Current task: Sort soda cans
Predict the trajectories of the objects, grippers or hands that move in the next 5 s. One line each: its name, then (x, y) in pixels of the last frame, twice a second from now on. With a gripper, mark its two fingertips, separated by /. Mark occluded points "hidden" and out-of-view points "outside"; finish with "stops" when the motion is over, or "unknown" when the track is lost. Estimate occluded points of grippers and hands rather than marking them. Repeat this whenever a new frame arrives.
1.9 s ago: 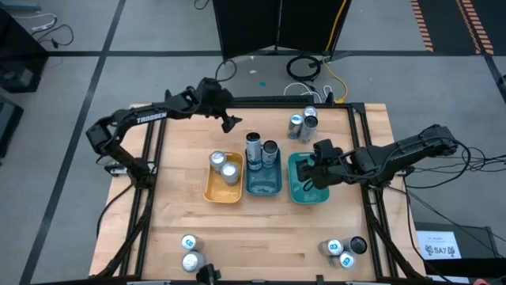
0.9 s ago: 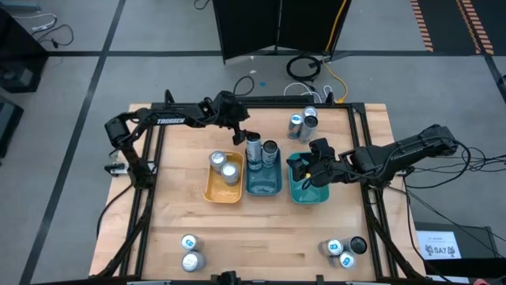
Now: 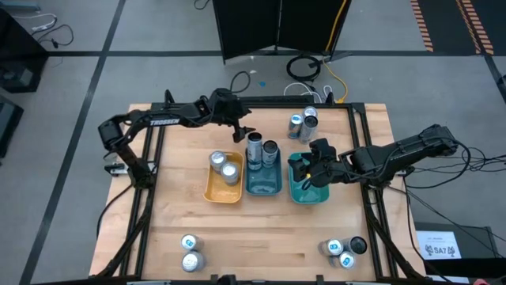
robot's left gripper: (251, 112)/(255, 129) (252, 116)/(255, 133) (251, 119)/(254, 137) (249, 108)/(253, 126) (229, 82)/(240, 100) (214, 94)/(225, 111) (226, 114)/(232, 133) (224, 133)/(228, 151) stops
robot's right gripper: (289, 160)/(301, 154) (289, 160)/(301, 154) (289, 160)/(301, 155) (290, 159)/(302, 155) (291, 147)/(304, 143) (283, 113)/(296, 106) (284, 112)/(290, 101) (288, 116)/(293, 107) (293, 125)/(298, 115) (297, 129)/(302, 120) (290, 125)/(295, 115)

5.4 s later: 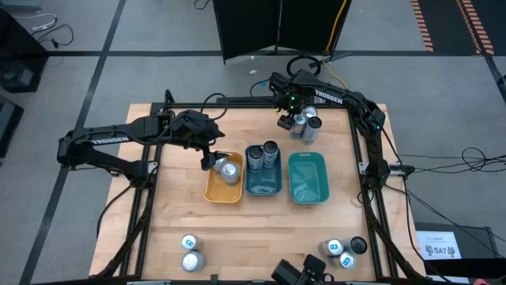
slim blue and silver can: (297, 127) (298, 127) (298, 127) (294, 121) (290, 117) (307, 142) (315, 154) (312, 158) stops
robot's right gripper: (288, 125)/(294, 114) (295, 130)/(304, 117) (298, 131)/(305, 120) (296, 124)/(302, 115) (299, 115)/(307, 108) (310, 146)/(320, 141) (314, 165)/(326, 163) (312, 163)/(324, 159) (311, 166)/(322, 160) (310, 166)/(322, 160) (310, 165)/(325, 157)

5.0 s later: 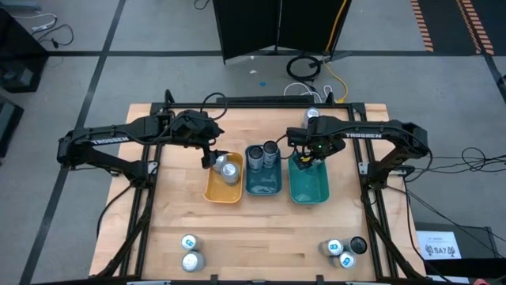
slim silver can with blue tab: (191, 243) (191, 243) (191, 243) (191, 243) (191, 243) (191, 243) (191, 243) hidden hidden hidden (239, 215)
robot's left gripper: (224, 132)/(228, 152) (222, 132)/(230, 148) (205, 143)/(216, 156) (197, 177)/(209, 188) (171, 203)/(189, 211) (179, 224)/(196, 231) (181, 231)/(199, 237) (180, 237)/(198, 244) (181, 238)/(195, 244) (188, 230)/(200, 235) (227, 211)/(236, 217)
robot's right gripper: (311, 164)/(325, 156) (314, 157)/(330, 151) (317, 184)/(332, 175) (317, 205)/(331, 195) (312, 216)/(326, 205) (308, 216)/(322, 206) (308, 217)/(321, 206) (308, 217)/(321, 205) (307, 215)/(320, 203) stops

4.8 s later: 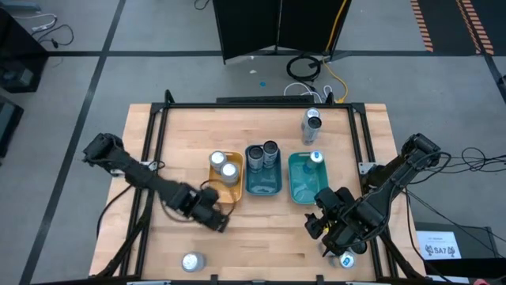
slim silver can with blue tab: hidden (239, 215) hidden hidden hidden hidden (269, 210) stops
robot's left gripper: (209, 217)/(220, 223) (241, 206)/(249, 213) (262, 201)/(267, 212) (261, 201)/(266, 214) (267, 201)/(273, 216) (267, 203)/(274, 217) (272, 200)/(279, 213) (273, 198)/(281, 211) (265, 171)/(272, 187) (234, 165)/(242, 184) (240, 178)/(248, 196)
robot's right gripper: (306, 213)/(319, 201) (305, 214)/(318, 202) (305, 214)/(318, 202) (305, 214)/(318, 203) (305, 215)/(318, 203) (305, 215)/(318, 203) (305, 215)/(318, 203) (306, 217)/(318, 204) (306, 216)/(319, 204) (304, 218)/(317, 207) (289, 219)/(303, 212)

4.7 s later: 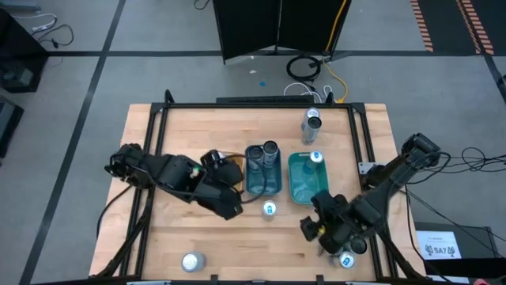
robot's left gripper: (235, 171)/(244, 189) (245, 183)/(253, 200) (250, 182)/(261, 199) (239, 190)/(251, 208) (223, 224)/(238, 241) (198, 248)/(216, 257) (181, 251)/(201, 257) (189, 258)/(207, 267) (192, 252)/(210, 261) stops
robot's right gripper: (300, 219)/(314, 209) (285, 221)/(299, 215) (281, 224)/(294, 218) (280, 224)/(293, 219) (280, 223)/(292, 218) (279, 228)/(290, 216) (284, 243)/(295, 231) stops

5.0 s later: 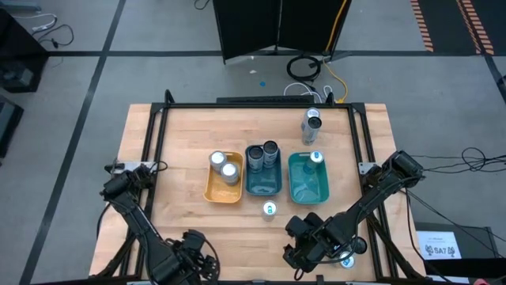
wide blue can with silver lid: hidden hidden hidden hidden (203, 246) (212, 222) (227, 183) (229, 172) (221, 181) (218, 179) (215, 176)
robot's left gripper: (190, 252)/(208, 260) (188, 246)/(207, 255) (186, 254)/(204, 263) (184, 261)/(202, 269) (184, 260)/(200, 267) (201, 200)/(217, 210) (215, 169)/(225, 183) (209, 169)/(219, 183) (204, 182)/(214, 196) (207, 179)/(216, 193) (206, 171)/(216, 183)
robot's right gripper: (284, 247)/(294, 232) (283, 246)/(292, 232) (281, 245)/(291, 231) (281, 245)/(291, 231) (281, 245)/(291, 231) (276, 236)/(287, 223) (271, 221)/(284, 212) (266, 212)/(280, 205) (268, 218)/(281, 209) stops

